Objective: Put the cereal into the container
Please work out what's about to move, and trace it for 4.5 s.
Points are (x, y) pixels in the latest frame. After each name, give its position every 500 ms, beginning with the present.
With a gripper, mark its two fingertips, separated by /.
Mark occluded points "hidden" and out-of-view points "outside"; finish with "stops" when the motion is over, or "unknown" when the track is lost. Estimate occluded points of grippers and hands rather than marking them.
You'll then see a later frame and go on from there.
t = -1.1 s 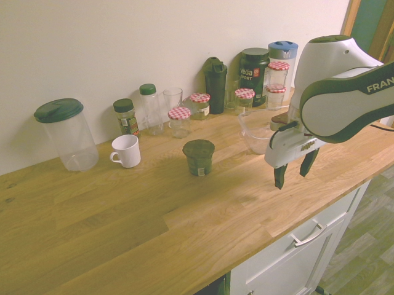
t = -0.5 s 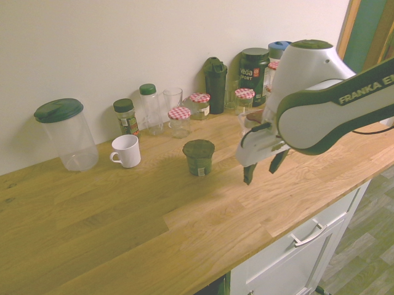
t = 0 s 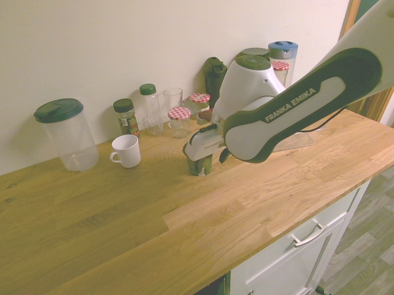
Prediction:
dark green cereal cup: (199, 157) (199, 156) (199, 156) (200, 151) (207, 126) (235, 124) (263, 122) (276, 122) (274, 122) (273, 123)
robot gripper: (199, 173)/(222, 162) (194, 170)/(216, 162) (193, 170)/(215, 162) (193, 165)/(214, 158) (201, 142)/(221, 136) (227, 138)/(247, 133) (254, 134)/(273, 131) (267, 132)/(286, 131) (265, 134)/(284, 132) (264, 136)/(284, 134)

